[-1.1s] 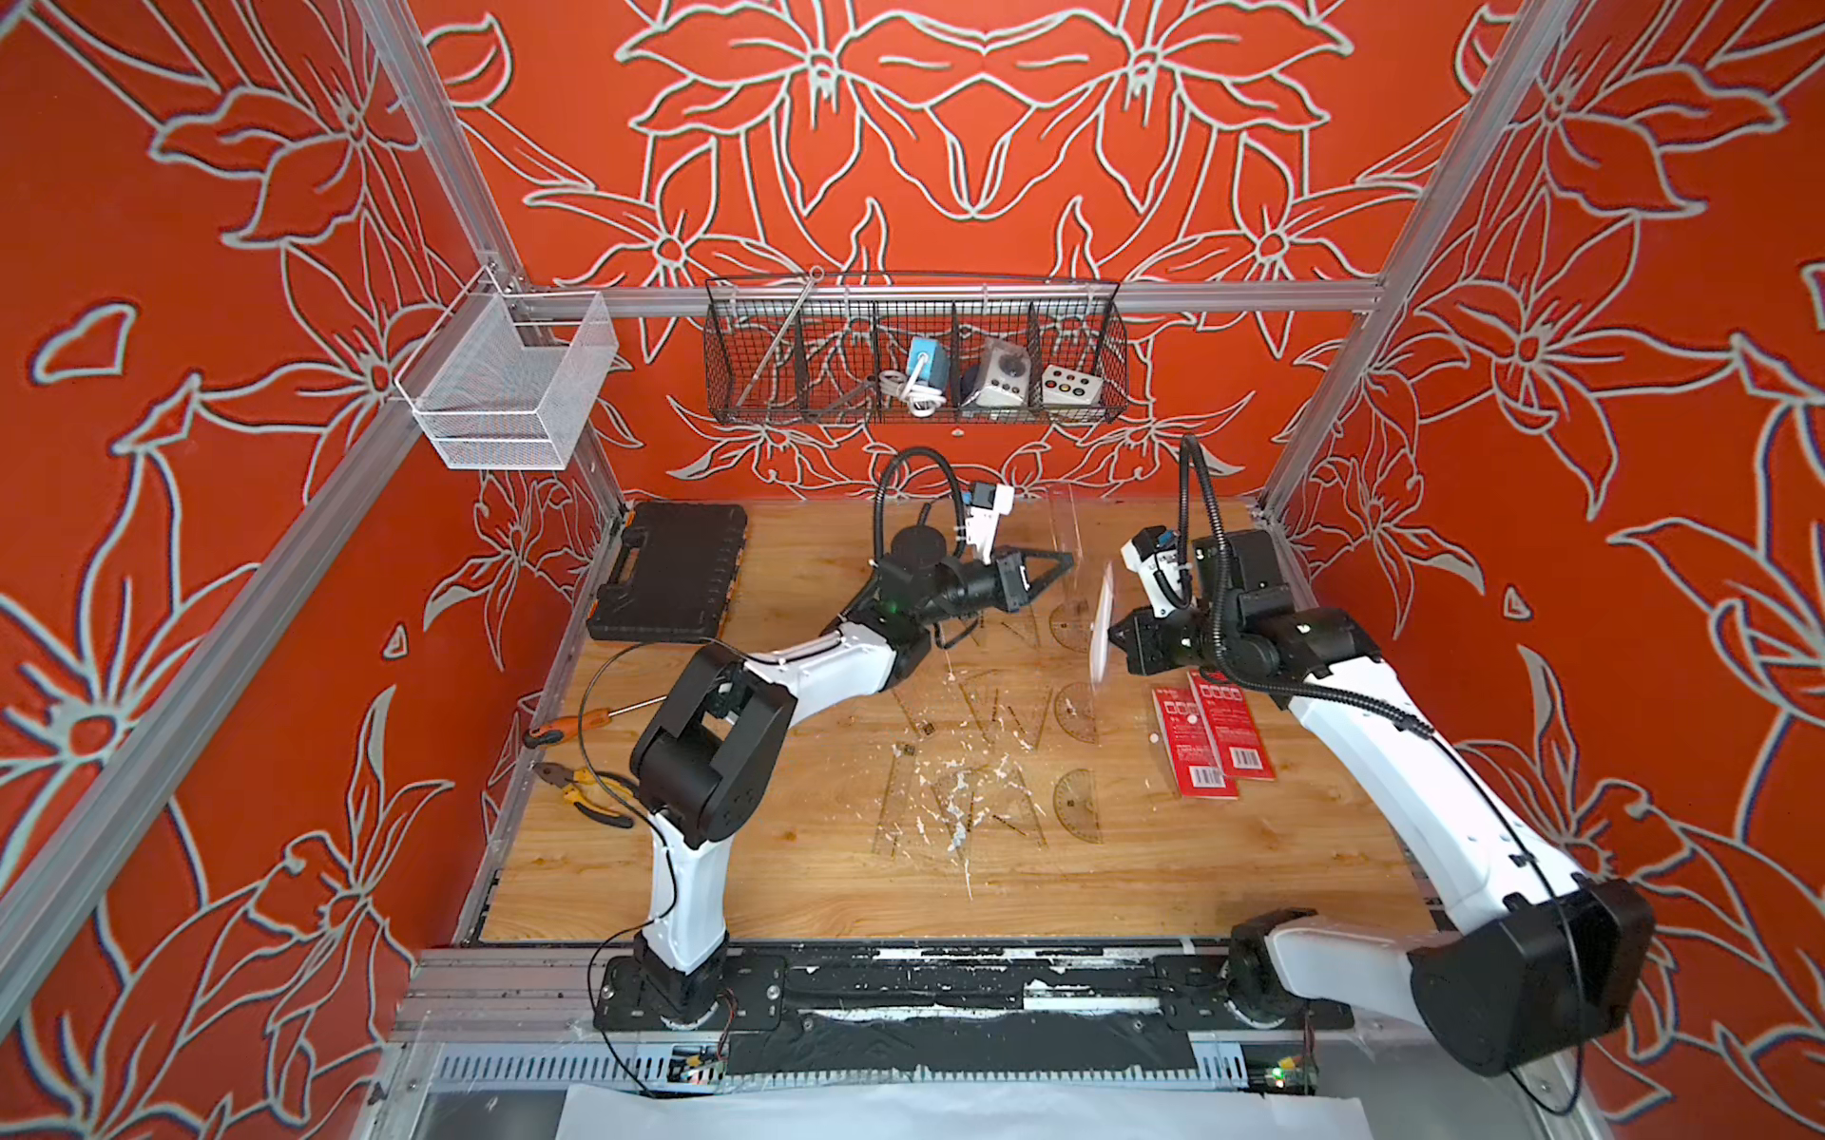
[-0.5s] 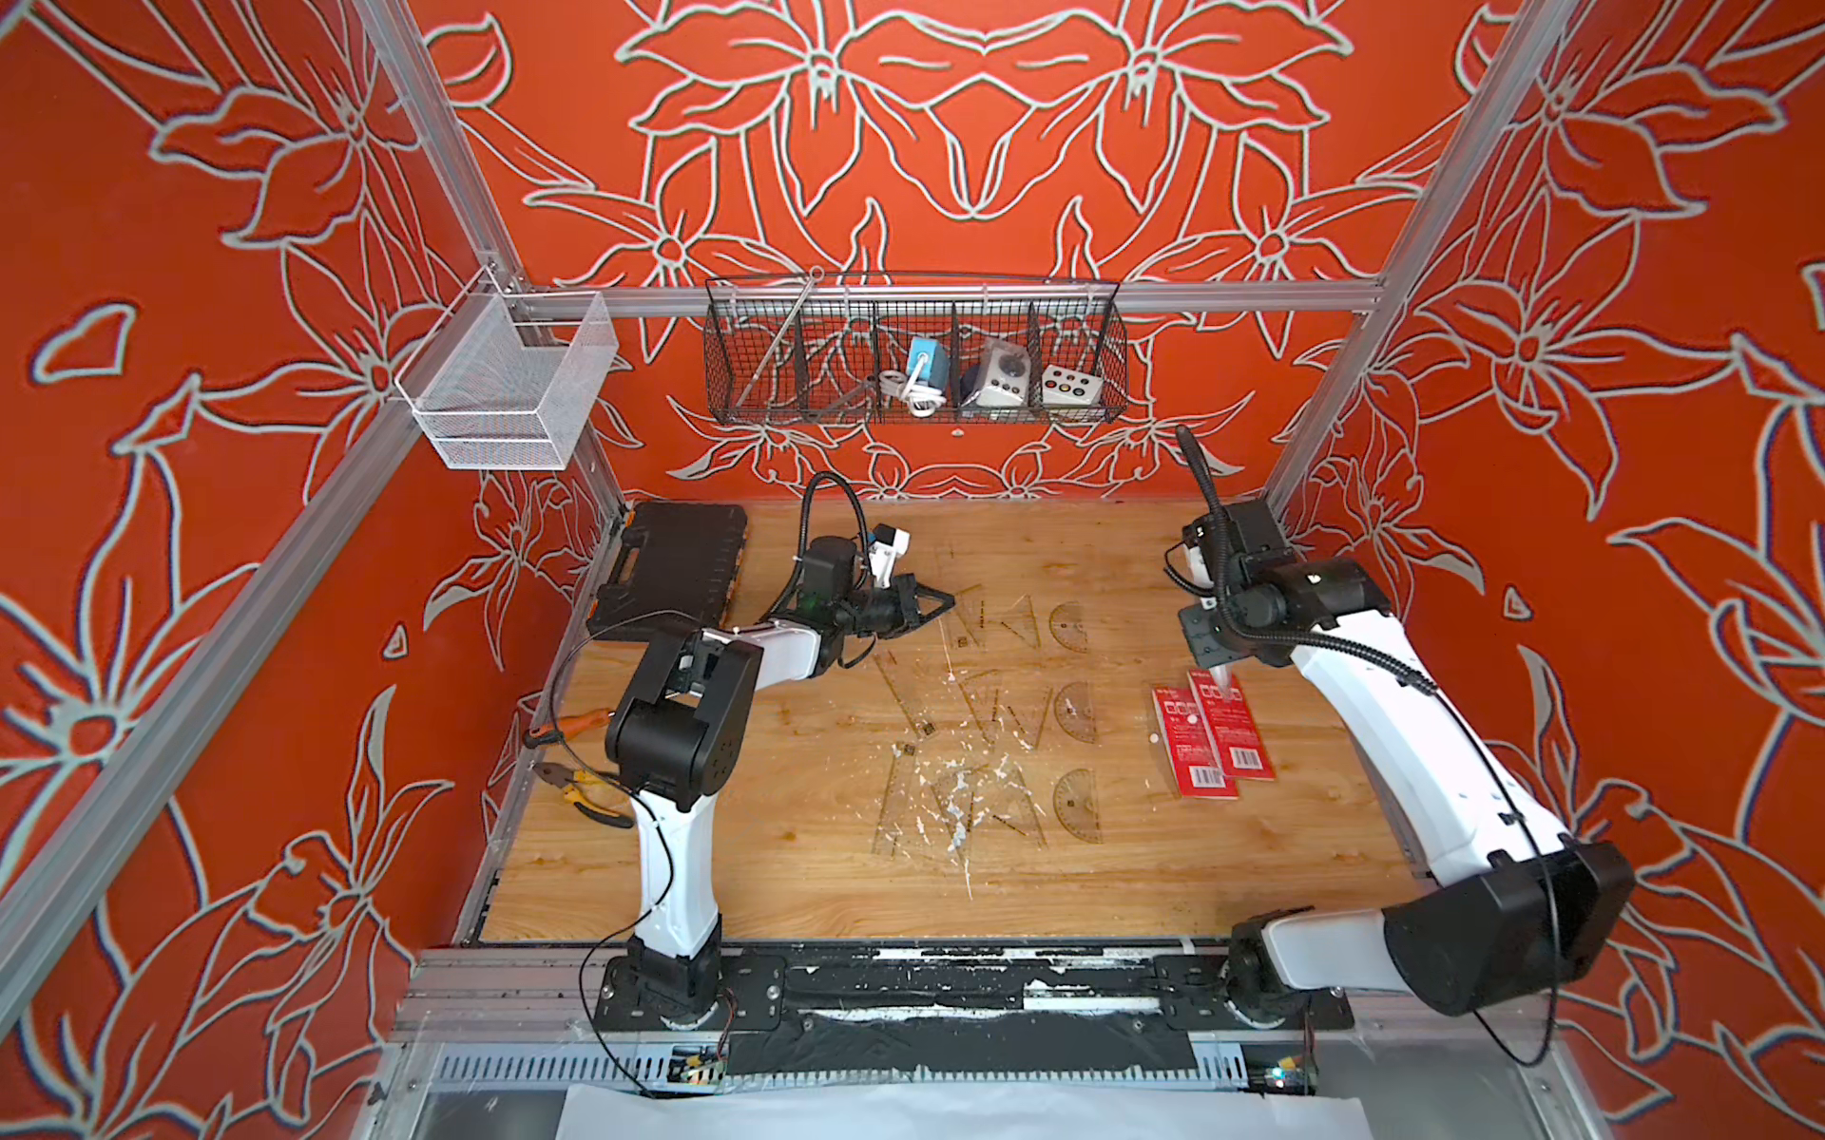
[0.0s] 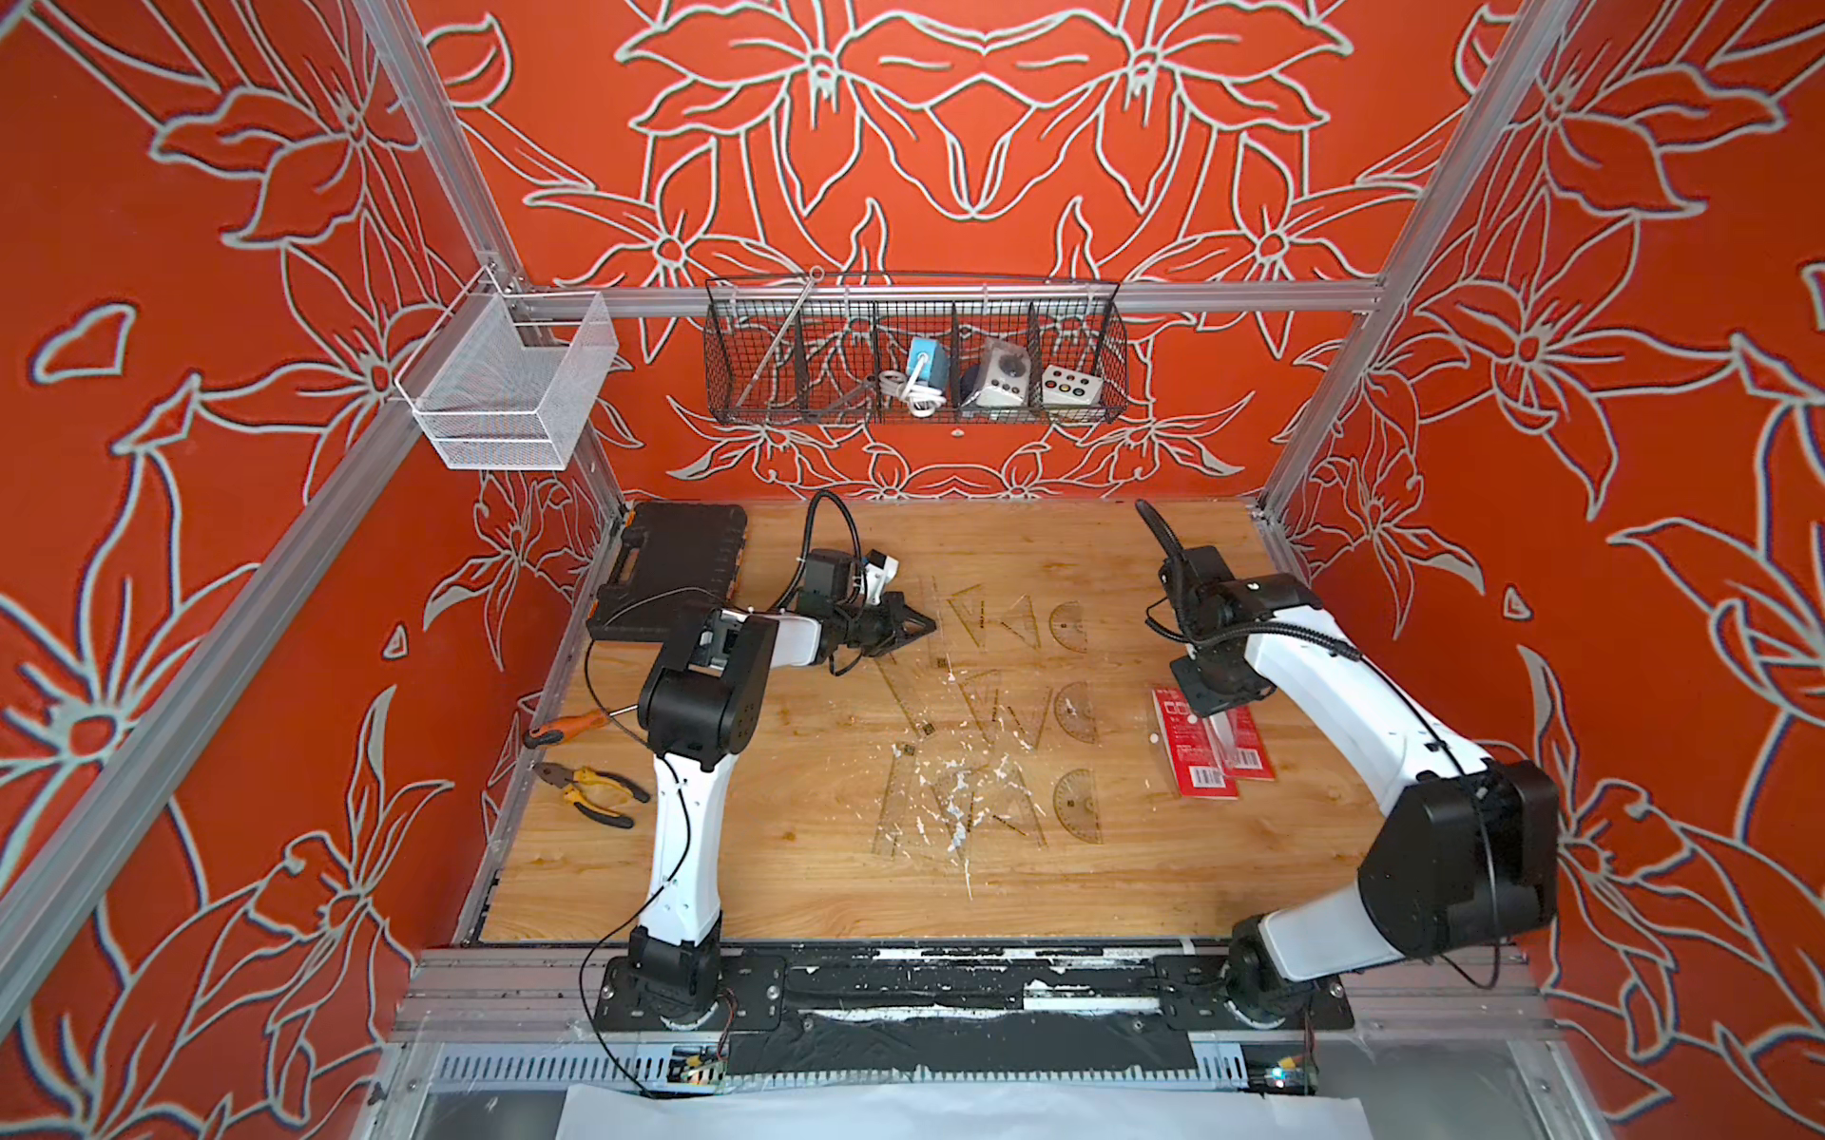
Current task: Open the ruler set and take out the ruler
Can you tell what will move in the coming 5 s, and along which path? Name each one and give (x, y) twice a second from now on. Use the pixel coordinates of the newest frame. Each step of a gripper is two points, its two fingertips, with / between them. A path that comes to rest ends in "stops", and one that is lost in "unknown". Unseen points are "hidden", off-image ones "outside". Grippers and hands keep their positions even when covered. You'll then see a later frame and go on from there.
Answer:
robot's left gripper: (934, 625)/(934, 625) (918, 635)/(929, 628) (812, 621)/(856, 613) (707, 691)/(773, 684) stops
robot's right gripper: (1229, 696)/(1232, 695) (1170, 695)/(1211, 685) (1167, 690)/(1243, 684) (1160, 692)/(1233, 689) (1155, 688)/(1227, 684) (1168, 667)/(1241, 669) stops

